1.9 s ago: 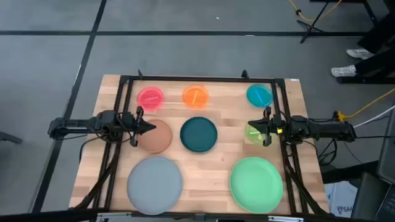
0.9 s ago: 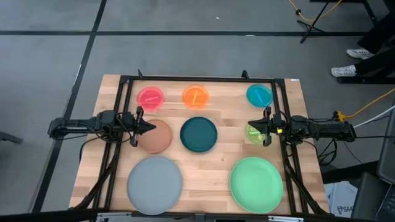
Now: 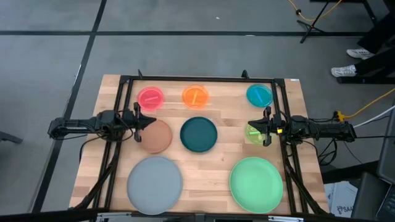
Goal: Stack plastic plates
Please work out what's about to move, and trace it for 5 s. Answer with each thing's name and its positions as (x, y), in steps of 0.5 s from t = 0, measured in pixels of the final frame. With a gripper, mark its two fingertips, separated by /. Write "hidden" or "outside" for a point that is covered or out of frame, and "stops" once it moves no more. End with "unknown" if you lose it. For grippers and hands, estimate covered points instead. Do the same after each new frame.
robot's right gripper: (248, 123)/(248, 123) (248, 123)/(248, 123) (249, 121)/(249, 121) (247, 125)/(247, 125) (245, 126)/(245, 126) (240, 130)/(240, 130) (229, 134)/(229, 134) (213, 144)/(213, 144) (202, 148)/(202, 148) (192, 153)/(191, 151) (181, 167)/(181, 161)

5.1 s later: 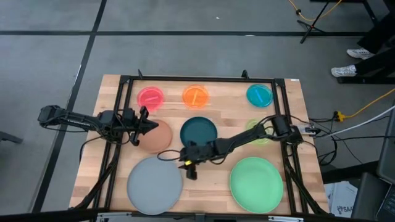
large gray plate: (155, 185) (155, 185) (155, 185) (155, 185) (160, 186) (166, 187) (173, 187) (187, 182) (194, 179) stops
robot's right gripper: (179, 168)/(180, 162) (175, 170)/(178, 165) (177, 170)/(180, 165) (176, 175)/(178, 170) (176, 176)/(177, 173) (176, 172)/(176, 172) (180, 158)/(180, 158) (194, 152)/(194, 152) (199, 151)/(199, 151) (200, 154)/(201, 150) (208, 161)/(209, 155)

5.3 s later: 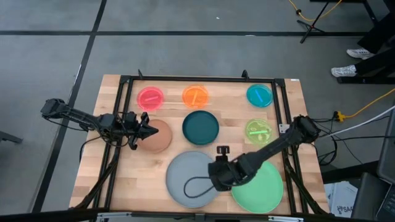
large green plate: (256, 185) (256, 185) (256, 185) (256, 185) (256, 185) (251, 189) (238, 187) (223, 183) (208, 178) (199, 177) (195, 178)
robot's right gripper: (215, 169)/(215, 162) (226, 169)/(227, 162) (239, 165)/(240, 159) (246, 162)/(247, 157) (245, 163)/(246, 157) (247, 164)/(247, 162) (246, 168)/(246, 168) (237, 169)/(237, 169) (220, 153)/(220, 153) (208, 152)/(208, 152) (206, 155)/(206, 155)

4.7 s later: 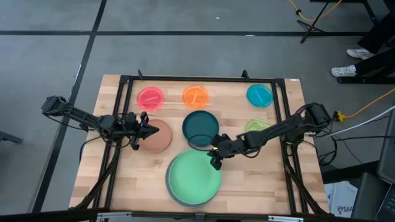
dark teal plate: (201, 128) (201, 128) (201, 128) (201, 128) (201, 128) (201, 128) (201, 128) (202, 129) (203, 130) (202, 133) (201, 138)
robot's left gripper: (159, 130)/(159, 130) (159, 130)/(159, 130) (159, 130)/(159, 130) (160, 139)/(160, 139) (161, 135)/(161, 135) stops
robot's right gripper: (208, 154)/(208, 154) (206, 155)/(206, 155) (205, 159)/(207, 155) (214, 141)/(216, 135) (219, 122)/(222, 118) (217, 120)/(221, 117) (214, 124)/(218, 122) (215, 123)/(217, 122) (215, 121)/(215, 121) (215, 119)/(215, 119) (214, 116)/(214, 116)

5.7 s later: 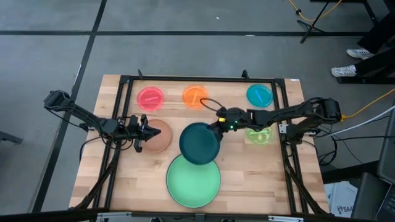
dark teal plate: (199, 144) (198, 159) (195, 169) (192, 176) stops
robot's left gripper: (161, 131)/(161, 132) (161, 131)/(161, 131) (161, 131)/(161, 131) (161, 131)/(161, 131) (161, 131)/(161, 131) (161, 136)/(161, 136) (170, 148)/(170, 149) (169, 153)/(169, 153) (165, 148)/(165, 150) (163, 148)/(164, 154) (163, 148)/(163, 153)
robot's right gripper: (207, 128)/(207, 128) (206, 141)/(206, 141) (201, 152)/(201, 152) (197, 158)/(197, 158) (197, 160)/(198, 157) (201, 161)/(201, 156) (202, 156)/(202, 150) stops

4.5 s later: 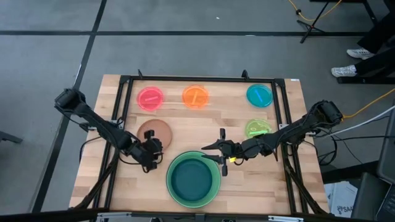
terracotta plate: (154, 136) (154, 136) (156, 136) (167, 146) (178, 155) (187, 164) (189, 170) (192, 176) stops
robot's left gripper: (163, 148)/(164, 154) (163, 148)/(163, 153) (163, 150)/(163, 152) (164, 150)/(164, 151) (173, 166)/(173, 167) (182, 183)/(181, 184) (183, 195)/(183, 195) (184, 191)/(183, 193) (179, 191)/(177, 195) (173, 162)/(172, 167) (168, 131)/(169, 136)
robot's right gripper: (202, 155)/(202, 149) (202, 155)/(202, 149) (202, 155)/(202, 149) (202, 155)/(202, 149) (202, 157)/(202, 151) (207, 167)/(206, 160) stops

